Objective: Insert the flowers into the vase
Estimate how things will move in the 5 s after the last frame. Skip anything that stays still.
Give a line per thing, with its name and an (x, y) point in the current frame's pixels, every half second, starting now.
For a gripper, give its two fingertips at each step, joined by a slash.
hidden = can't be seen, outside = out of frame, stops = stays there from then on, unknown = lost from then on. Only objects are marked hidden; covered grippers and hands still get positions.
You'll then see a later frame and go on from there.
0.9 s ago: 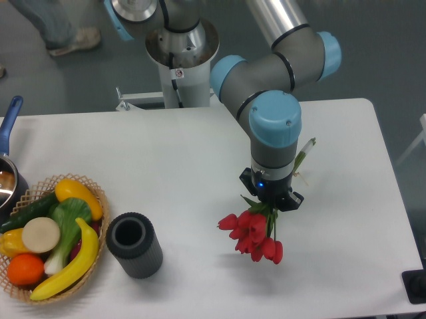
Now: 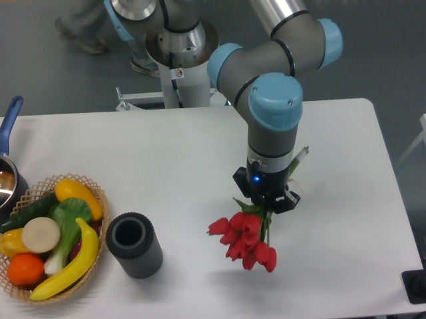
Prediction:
red tulip bouquet: (254, 229) (236, 262) (192, 277) (168, 247) (151, 234) (135, 222) (126, 222) (119, 232) (111, 235) (104, 228) (105, 232)
gripper: (263, 211)/(263, 211) (250, 248)/(250, 248) (207, 265)/(207, 265) (179, 237)/(178, 237) (162, 225)/(159, 221) (138, 213)/(134, 207) (132, 223)/(128, 217) (129, 234)/(125, 227) (123, 238)/(117, 228) (121, 238)/(111, 218) (126, 240)/(111, 212)

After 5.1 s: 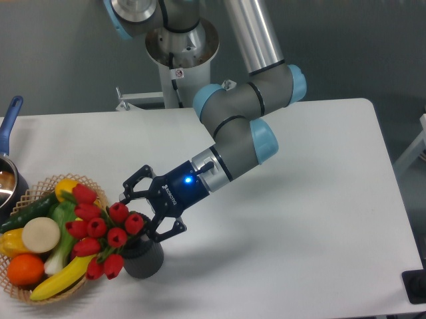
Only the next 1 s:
gripper: (129, 241)/(112, 212) (153, 238)/(128, 200) (210, 232)/(178, 199)

